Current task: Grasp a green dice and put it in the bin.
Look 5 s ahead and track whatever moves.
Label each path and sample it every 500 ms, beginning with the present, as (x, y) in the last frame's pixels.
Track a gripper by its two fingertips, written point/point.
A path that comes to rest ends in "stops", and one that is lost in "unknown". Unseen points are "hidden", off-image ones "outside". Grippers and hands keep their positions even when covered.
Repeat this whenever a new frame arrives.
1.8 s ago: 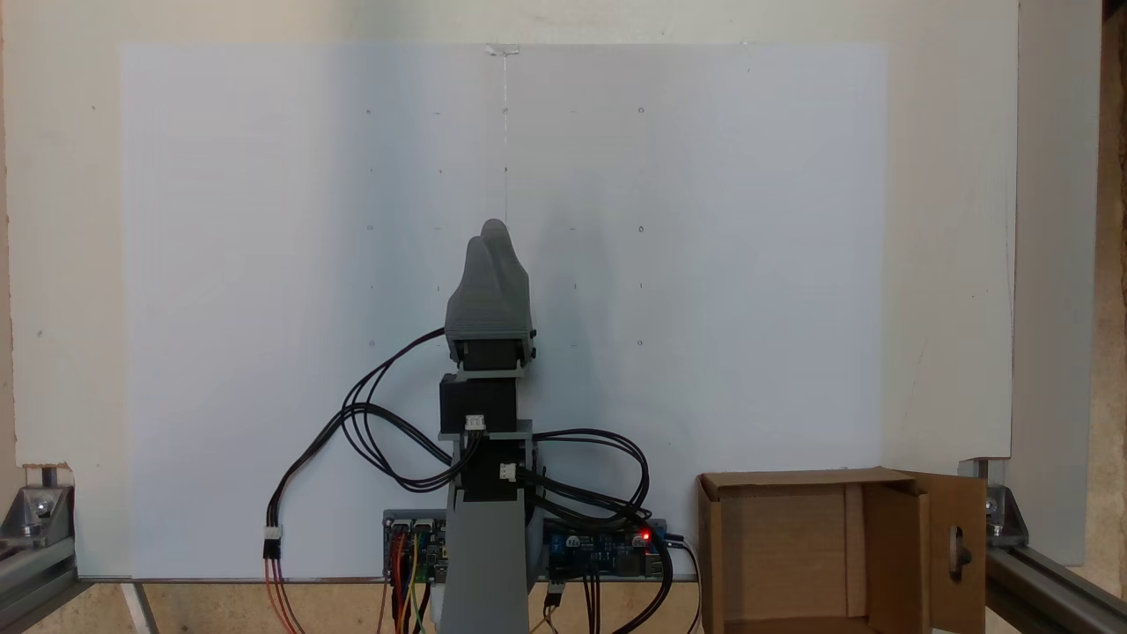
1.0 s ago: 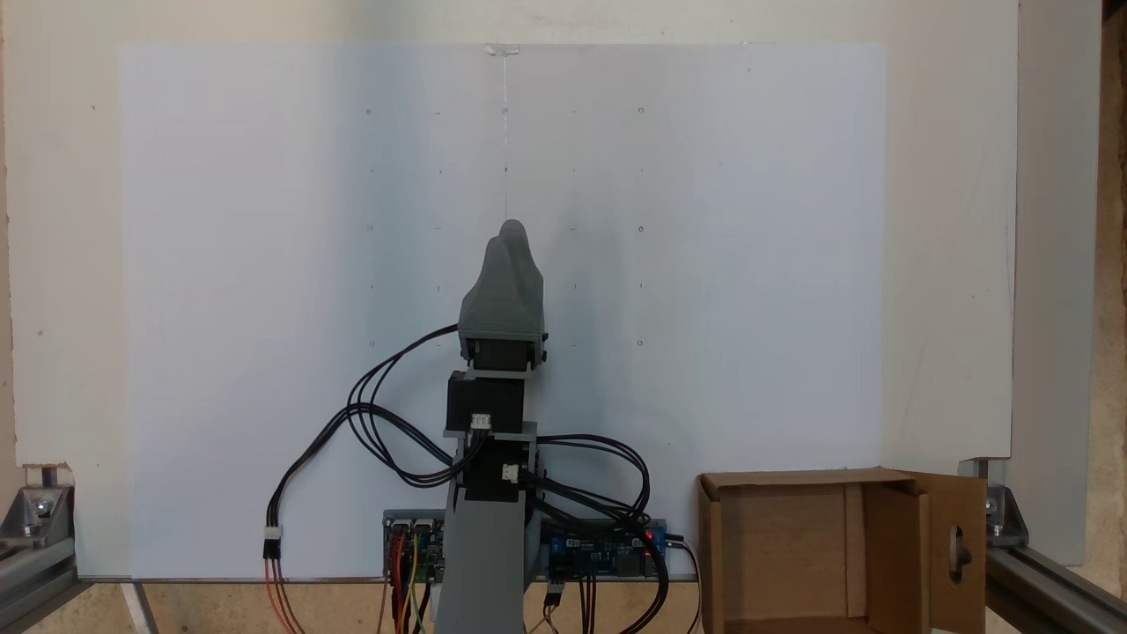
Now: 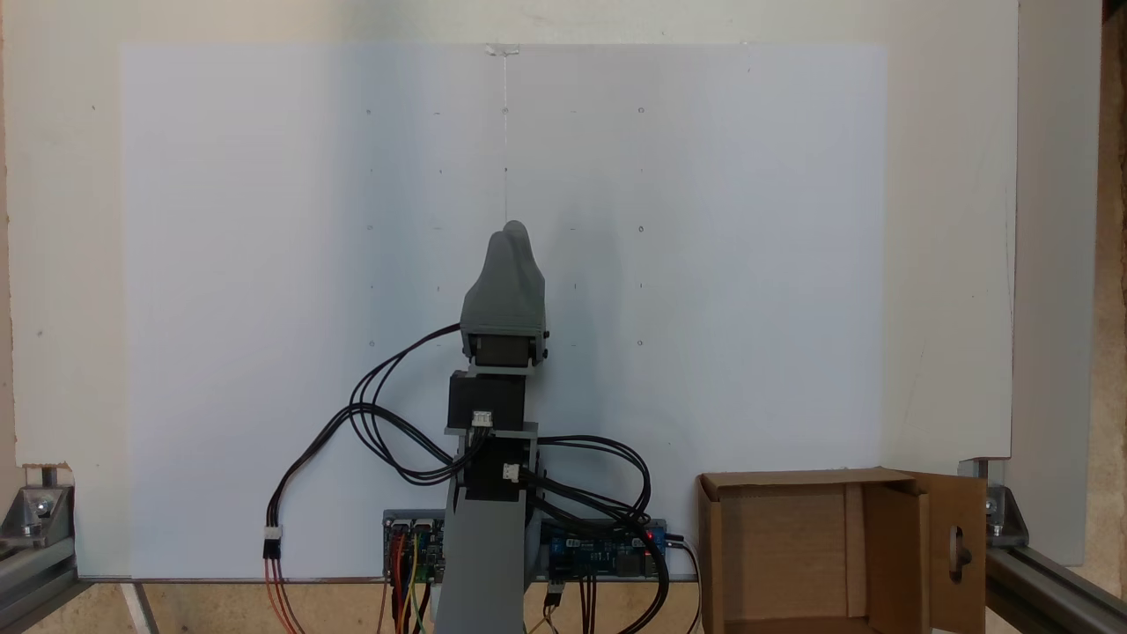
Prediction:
grey robot gripper: (500, 234)/(516, 224) (503, 215)/(512, 226) (505, 195)/(507, 229) (510, 263)/(504, 319) (514, 314)/(502, 389) (514, 302)/(504, 381) (512, 302)/(503, 382) (511, 299)/(502, 380) stops

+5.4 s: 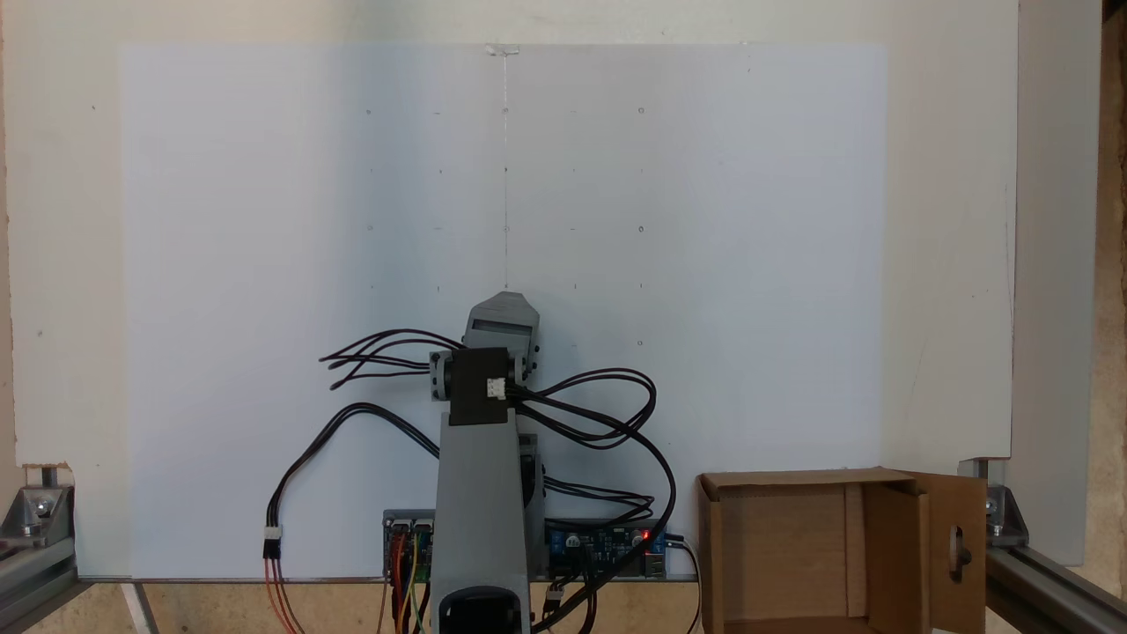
green dice: hidden hidden hidden hidden hidden hidden (798, 502) (821, 557) stops
grey robot gripper: (507, 294)/(502, 375) (509, 308)/(503, 374) (509, 315)/(502, 370) (505, 312)/(498, 363) (518, 303)/(507, 356) (713, 347)/(679, 391) (829, 495)/(774, 514) (855, 519)/(797, 523) (861, 412)/(809, 435) (866, 305)/(821, 347) (554, 127)/(549, 166)

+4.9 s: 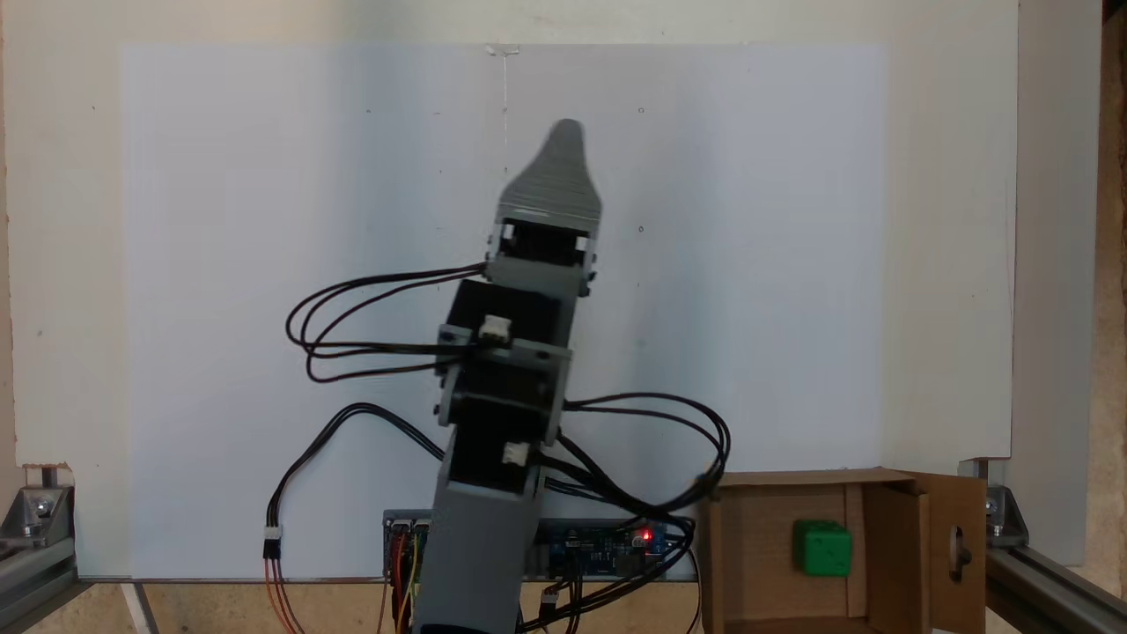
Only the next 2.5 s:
grey robot gripper: (569, 122)/(562, 162) (497, 148)/(498, 180) (491, 143)/(493, 164) (490, 199)/(498, 201) (498, 228)/(513, 218) (501, 236)/(517, 222)

